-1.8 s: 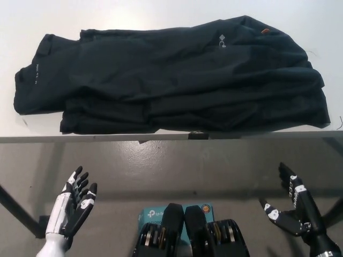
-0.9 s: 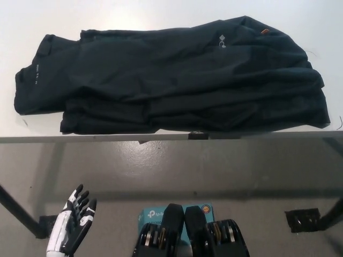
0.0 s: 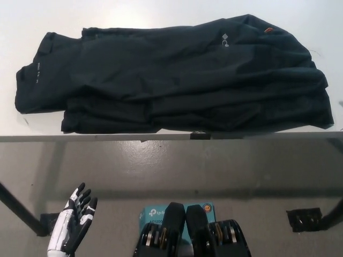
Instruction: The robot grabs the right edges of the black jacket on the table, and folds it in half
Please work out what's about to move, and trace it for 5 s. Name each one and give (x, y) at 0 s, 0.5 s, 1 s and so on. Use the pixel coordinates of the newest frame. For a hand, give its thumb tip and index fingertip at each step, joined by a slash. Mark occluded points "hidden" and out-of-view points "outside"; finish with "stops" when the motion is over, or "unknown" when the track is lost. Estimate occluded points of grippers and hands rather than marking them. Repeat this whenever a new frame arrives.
black jacket: (176, 79) (176, 79) (176, 79) (176, 79) (175, 78) (169, 78) (155, 77) (145, 76) (161, 75) (200, 74) (207, 69)
left robot hand: (95, 198)/(84, 184) (95, 201)/(82, 183) (94, 201)/(81, 184) (95, 200)/(82, 182) (94, 199)/(82, 178) (94, 196)/(82, 174) (94, 191)/(83, 169) (94, 187)/(83, 165) (93, 185)/(82, 162) (94, 179)/(82, 157) (94, 175)/(82, 153)
right robot hand: outside (321, 80)/(320, 92) (321, 84)/(320, 94) (321, 84)/(321, 94) (312, 76)/(312, 89) (294, 74)/(298, 84) (270, 75)/(277, 82) (255, 75)/(263, 80) (279, 68)/(285, 76) (326, 57)/(332, 65) outside

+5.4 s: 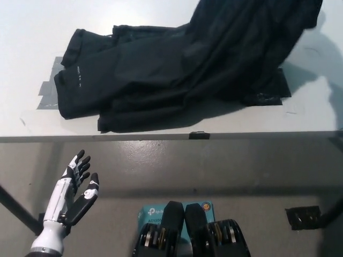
black jacket: (194, 62) (162, 61) (138, 65) (135, 71) (140, 74) (139, 74) (137, 74) (138, 74) (140, 74) (137, 75) (137, 76)
left robot hand: (95, 173)/(83, 150) (97, 171)/(85, 148) (103, 169)/(91, 145) (109, 169)/(97, 143) (113, 170)/(104, 143) (117, 172)/(110, 144) (124, 172)/(119, 145) (131, 171)/(124, 144) (126, 160)/(120, 141) (104, 151)/(103, 142) (83, 178)/(90, 163)
right robot hand: outside outside outside (72, 51)/(72, 39) (84, 96)/(81, 68) (63, 72)/(51, 27) (46, 47)/(23, 4) outside outside (252, 106)/(276, 50) (263, 216)/(282, 151)

